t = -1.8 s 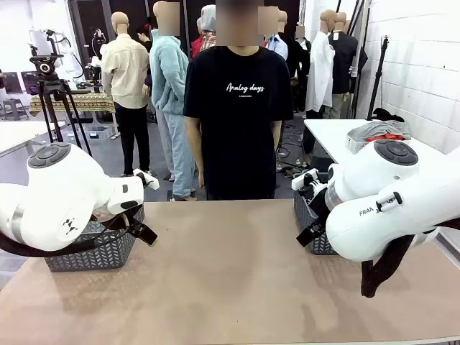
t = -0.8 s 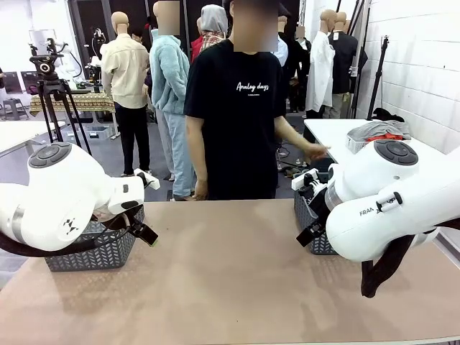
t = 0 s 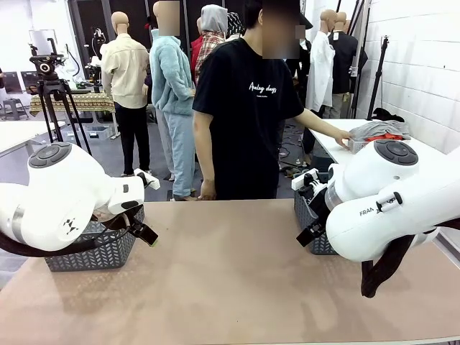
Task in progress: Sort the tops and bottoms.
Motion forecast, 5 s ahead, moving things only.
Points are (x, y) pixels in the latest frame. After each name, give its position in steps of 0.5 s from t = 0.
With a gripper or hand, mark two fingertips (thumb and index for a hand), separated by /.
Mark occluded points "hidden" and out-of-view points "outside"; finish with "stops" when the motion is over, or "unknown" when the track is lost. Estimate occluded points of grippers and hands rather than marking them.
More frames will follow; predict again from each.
white perforated plastic basket: (378, 143) (357, 139) (326, 122) (253, 152) (201, 158) (206, 196) (208, 204) (193, 153) (179, 102) (248, 106) (328, 124)
pale yellow garment: hidden (354, 145) (326, 130) (252, 162) (195, 165) (203, 195) (205, 206) (208, 210) stops
white garment with black print: hidden hidden hidden (259, 156) (205, 164) (208, 211) (212, 226) (213, 228) stops
red garment: (382, 138) (357, 134) (322, 116) (245, 149) (199, 145) (216, 207) (222, 227) (217, 233) (211, 238) stops
gray garment: (379, 131) (362, 129) (330, 110) (248, 135) (215, 148) (213, 221) (214, 244) (212, 251) (209, 257) stops
hand on the left: (209, 202)/(198, 201) (234, 198)/(220, 201) (310, 122)/(319, 146) (213, 132)/(218, 157) (184, 124)/(178, 140) (211, 150)/(203, 160) (208, 151)/(199, 163) (181, 117)/(173, 126) (153, 90)/(149, 97) (210, 100)/(214, 120) (273, 114)/(283, 129)
hand on the right: (354, 136)/(351, 146) (330, 130)/(328, 139) (303, 109)/(309, 117) (285, 134)/(293, 148) (233, 133)/(235, 156) (236, 177)/(236, 195) (249, 198)/(257, 210) (236, 199)/(250, 209) (221, 199)/(238, 206) (268, 142)/(284, 142) (316, 115)/(323, 126)
robot's left gripper: (153, 244)/(131, 229) (153, 244)/(131, 229) (153, 244)/(131, 229) (153, 244)/(131, 229) (153, 244)/(131, 229) (154, 244)/(131, 229) (157, 251)/(129, 236) (202, 284)/(162, 274) (200, 279)/(160, 269) (200, 279)/(160, 269) (198, 276)/(159, 266)
robot's right gripper: (323, 229)/(301, 245) (323, 229)/(301, 245) (323, 229)/(301, 245) (323, 229)/(301, 245) (323, 229)/(301, 245) (324, 223)/(301, 239) (353, 168)/(326, 183) (377, 170)/(349, 179) stops

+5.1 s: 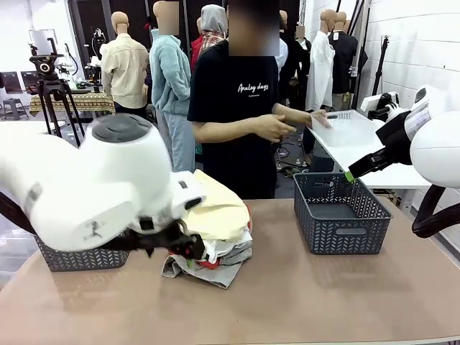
white perforated plastic basket: (344, 128) (374, 141) stops
hand on the left: (285, 117)/(296, 130) (239, 179)/(238, 188) (201, 188)/(198, 196) (210, 186)/(207, 194) (201, 185)/(199, 193) (202, 173)/(203, 180) (204, 162)/(207, 167) (207, 156)/(212, 160) stops
hand on the right: (325, 112)/(330, 127) (341, 136)/(339, 151) (320, 157)/(314, 165) (293, 178)/(298, 182) (285, 189)/(290, 190) (277, 176)/(279, 179) (270, 162)/(268, 167) (267, 155)/(262, 160) stops
robot's left gripper: (193, 266)/(154, 256) (157, 209)/(127, 205) (112, 165)/(85, 162) (98, 161)/(73, 153) (102, 165)/(77, 155) (102, 164)/(77, 155) (102, 164)/(77, 155) (153, 173)/(128, 162) (194, 176)/(169, 165) (193, 165)/(166, 152) (219, 188)/(193, 172)

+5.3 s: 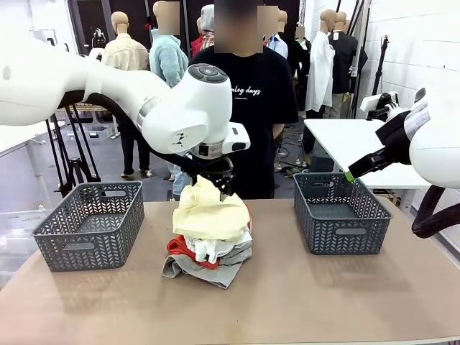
pale yellow garment: (211, 210) (211, 211) (211, 212) (211, 214) (209, 215) (207, 216) (207, 215) (201, 206) (184, 181) (181, 164) (190, 149)
robot's left gripper: (222, 198)/(195, 184) (214, 199)/(184, 191) (218, 204)/(188, 202) (221, 207)/(193, 205) (213, 211)/(200, 210) (206, 212)/(205, 212) (206, 212)/(205, 212) (204, 200)/(203, 200) (185, 129)/(184, 129) (199, 88)/(198, 88) (205, 68)/(204, 68)

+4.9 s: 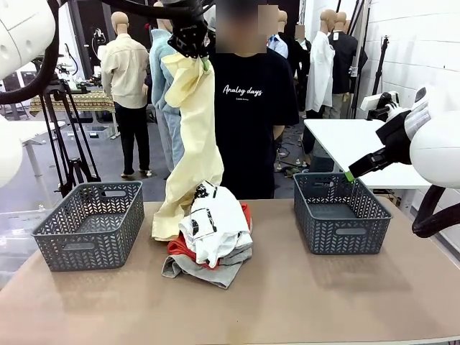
pale yellow garment: (190, 149) (189, 151) (189, 151) (189, 151) (189, 151) (189, 151) (189, 151) (189, 151) (180, 147) (157, 133) (131, 118)
hand on the left: (210, 157)/(215, 161) (210, 157)/(215, 161) (203, 182)/(202, 189) (172, 171)/(167, 180) (135, 150)/(128, 160) (106, 135)/(97, 146) (108, 144)/(100, 158) (111, 152)/(102, 170) (108, 151)/(98, 168) (101, 145)/(92, 162) (115, 149)/(108, 162)
hand on the right: (270, 155)/(264, 160) (270, 155)/(264, 160) (276, 187)/(278, 193) (281, 195)/(285, 201) (285, 195)/(289, 201) (290, 194)/(293, 201) (293, 192)/(297, 199) (297, 189)/(301, 197) (292, 191)/(296, 198) (286, 194)/(291, 200) (284, 196)/(289, 201)
robot's left gripper: (205, 67)/(204, 67) (205, 70)/(204, 70) (205, 70)/(204, 70) (205, 70)/(204, 70) (205, 70)/(204, 70) (205, 70)/(204, 70) (205, 70)/(204, 70) (205, 70)/(204, 70) (192, 64)/(191, 64) (139, 41)/(138, 41) (95, 8)/(94, 8)

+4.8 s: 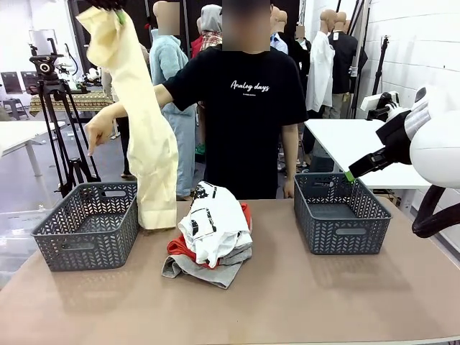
pale yellow garment: (140, 120) (118, 114) (96, 107) (83, 121) (81, 147) (82, 153) (85, 173) (88, 193) (88, 195) (103, 205) (114, 213)
hand on the left: (98, 142)/(90, 156) (141, 160)/(135, 171) (183, 178)/(180, 186) (200, 188)/(197, 195) (199, 191)/(195, 198) stops
robot's left gripper: (116, 17)/(115, 17) (63, 10)/(62, 9) outside (35, 28)/(34, 28) (56, 81)/(55, 81) (55, 78)/(54, 78) (42, 118)/(40, 118) (66, 160)/(64, 160) (62, 164)/(61, 163) (110, 189)/(109, 189) (117, 216)/(116, 217)

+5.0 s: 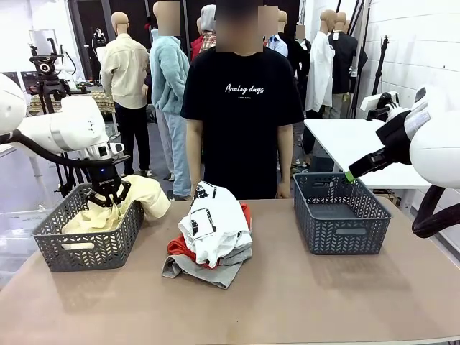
hand on the left: (199, 193)/(195, 201) (199, 193)/(195, 201) (198, 194)/(194, 201) (195, 196)/(190, 203) (193, 197)/(188, 203) (193, 197)/(188, 203) (193, 197)/(188, 203) (192, 197)/(187, 203) (191, 197)/(186, 203) (193, 196)/(188, 202) (194, 194)/(190, 201)
hand on the right: (278, 196)/(282, 202) (278, 196)/(282, 202) (277, 197)/(281, 202) (273, 197)/(277, 203) (269, 197)/(273, 203) (269, 197)/(273, 203) (269, 197)/(273, 203) (268, 197)/(272, 203) (267, 197)/(271, 203) (270, 196)/(274, 202) (274, 195)/(278, 201)
robot's left gripper: (117, 216)/(116, 217) (103, 211)/(100, 212) (104, 200)/(86, 204) (101, 182)/(77, 188) (101, 183)/(76, 188) (101, 183)/(76, 188) (101, 183)/(76, 188) (101, 183)/(76, 188) (99, 174)/(74, 179) (55, 131)/(31, 139) (60, 130)/(37, 138)

